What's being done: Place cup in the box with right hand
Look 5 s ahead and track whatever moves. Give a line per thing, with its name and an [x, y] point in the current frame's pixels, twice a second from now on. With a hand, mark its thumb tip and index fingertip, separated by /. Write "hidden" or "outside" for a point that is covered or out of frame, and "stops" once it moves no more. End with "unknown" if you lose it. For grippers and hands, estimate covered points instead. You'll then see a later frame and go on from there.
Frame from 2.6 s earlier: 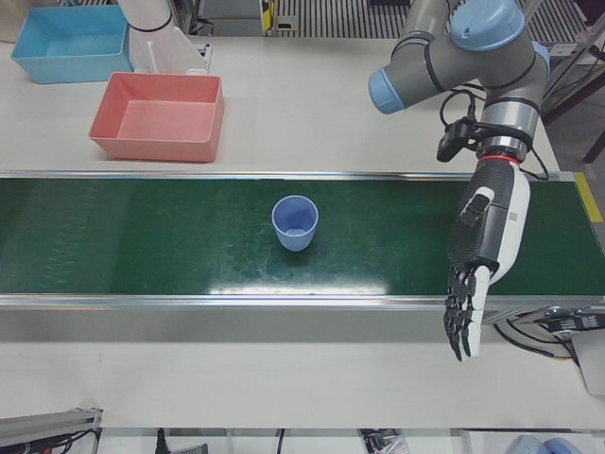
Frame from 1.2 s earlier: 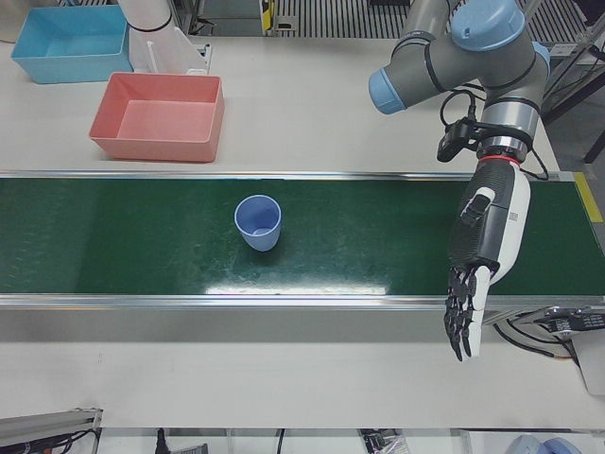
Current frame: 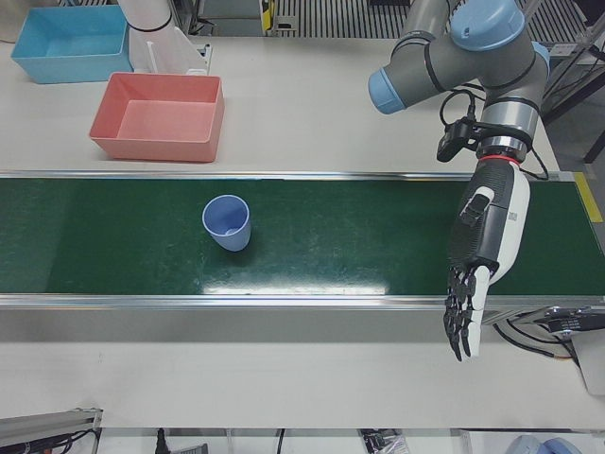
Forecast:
blue plastic cup: [227, 222] [215, 222] [202, 222] [189, 222] [177, 221] [164, 221] [152, 221] [139, 221] [126, 221] [114, 221] [101, 221]

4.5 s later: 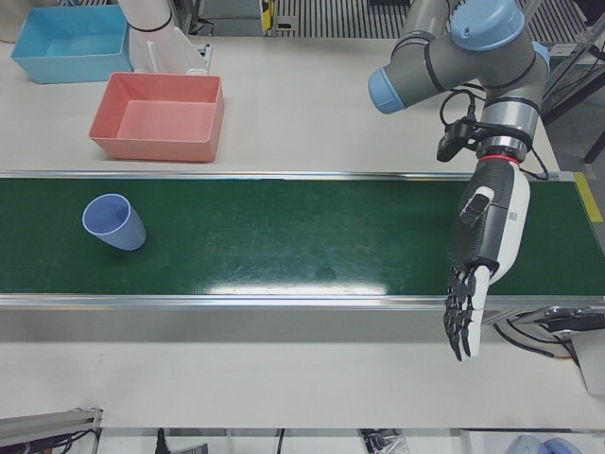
blue plastic cup: [114, 221] [102, 221] [89, 221] [77, 221] [64, 221] [52, 221] [39, 221] [27, 221] [18, 222] [9, 223] [2, 224]

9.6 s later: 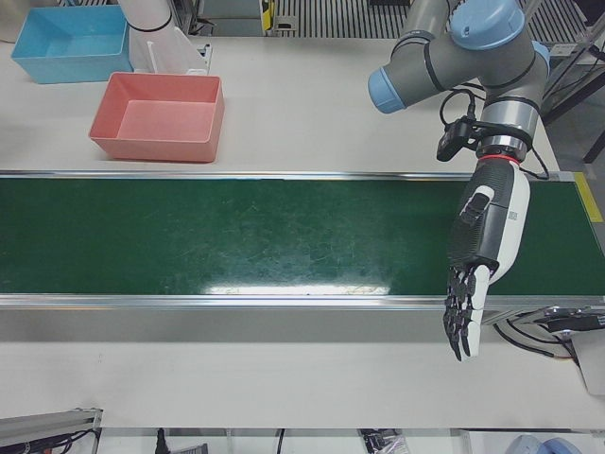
blue plastic cup: hidden hidden [15, 104] [50, 100] [89, 96] [112, 102] [130, 110] [141, 113] [143, 108] [136, 117] [130, 125]
left robot hand: outside outside [19, 87]/[45, 105] [52, 83]/[79, 101] [89, 79]/[116, 96] [101, 75]/[127, 101] [107, 71]/[130, 109] [98, 62]/[123, 114] [71, 45]/[99, 113] outside outside

